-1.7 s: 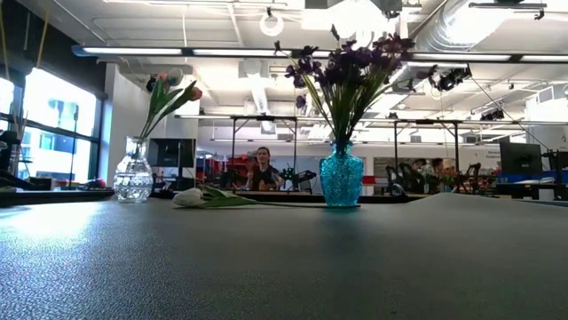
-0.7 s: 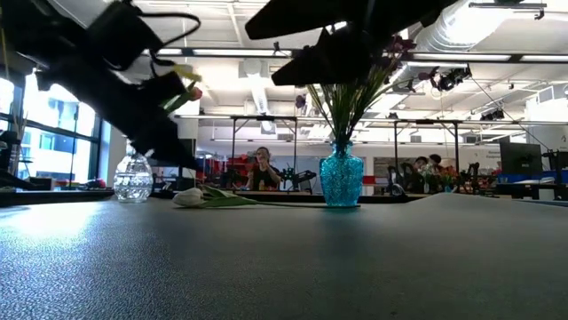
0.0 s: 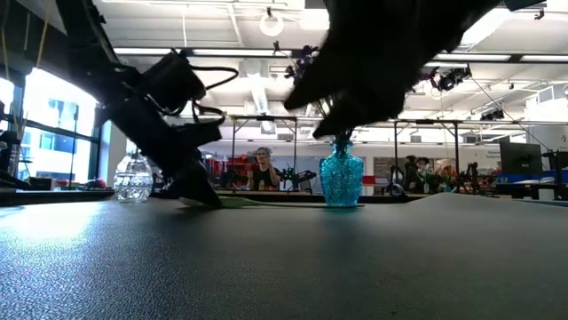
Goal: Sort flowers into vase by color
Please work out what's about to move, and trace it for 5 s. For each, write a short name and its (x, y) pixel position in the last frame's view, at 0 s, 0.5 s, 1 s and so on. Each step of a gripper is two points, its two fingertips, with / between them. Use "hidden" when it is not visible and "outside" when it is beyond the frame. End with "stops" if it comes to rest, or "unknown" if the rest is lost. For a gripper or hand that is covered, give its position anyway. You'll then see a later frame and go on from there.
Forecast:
white tulip: (236, 201) (225, 191) (216, 178) (217, 165) (225, 168) (255, 101) (290, 6) (280, 2) (278, 4) (259, 4) (200, 5)
left gripper: (222, 207)/(203, 204) (199, 193)/(193, 188) (181, 178)/(184, 173) (178, 167)/(182, 163) (164, 149)/(171, 145) (166, 83)/(168, 79) (196, 9)/(188, 6) (251, 0)/(239, 0) (263, 0)/(253, 0) (250, 7)/(248, 5) (206, 30)/(209, 25)
right gripper: (285, 107)/(314, 136) (279, 132)/(303, 147) (258, 159)/(276, 162) (232, 176)/(242, 175) (233, 180)/(239, 177) (258, 110)/(262, 107) (287, 14)/(290, 9) (274, 8)/(277, 4) (272, 15)/(274, 9) (280, 33)/(282, 25) (314, 51)/(323, 70)

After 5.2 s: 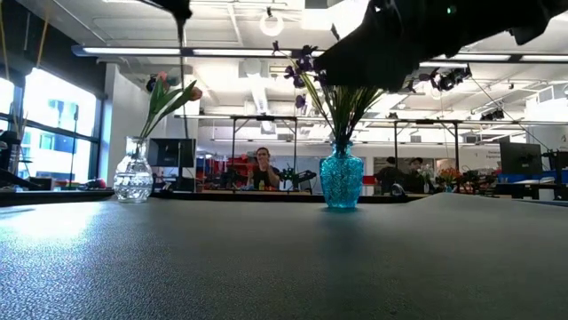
white tulip: (180, 7) (159, 3) (145, 4) (147, 20) (149, 16) (151, 11) (152, 10) (154, 27) (156, 48) (161, 85) (162, 100)
left gripper: (181, 25)/(186, 21) (158, 21)/(162, 19) (145, 21)/(150, 19) (146, 41)/(152, 38) (148, 35)/(154, 32) (150, 29)/(156, 27) (152, 29)/(157, 26) (154, 49)/(159, 47) (154, 63)/(161, 61) (146, 56)/(161, 52) outside
right gripper: (313, 63)/(320, 78) (304, 72)/(313, 88) (304, 72)/(313, 88) (304, 72)/(313, 88) (302, 71)/(312, 87) (301, 70)/(311, 87) (300, 69)/(311, 86) (299, 68)/(310, 86) (299, 67)/(310, 85) (299, 65)/(310, 83) (317, 57)/(327, 66)

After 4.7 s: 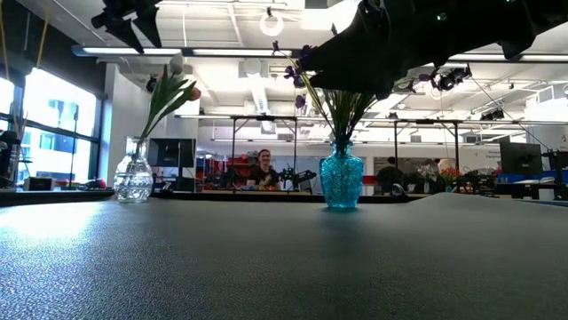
left gripper: (143, 53)/(161, 48) outside outside outside outside (162, 17)/(168, 37) (162, 20)/(167, 40) (162, 24)/(167, 44) (162, 20)/(168, 38) (162, 15)/(169, 33) (158, 13)/(165, 29)
right gripper: (299, 64)/(310, 82) (329, 53)/(339, 55) (359, 41)/(368, 28) (389, 39)/(397, 25) (419, 39)/(426, 28) (449, 39)/(455, 31) (449, 38)/(455, 31) (448, 37)/(454, 30) (449, 50)/(454, 44) (450, 63)/(454, 58) (451, 73)/(453, 69)

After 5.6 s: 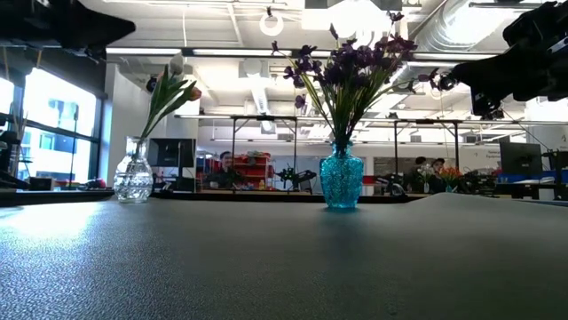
left gripper: (135, 25)/(136, 28) (142, 37)/(143, 41) (144, 49)/(145, 52) (144, 52)/(145, 55) (148, 65)/(148, 69) (147, 74)/(147, 78) stops

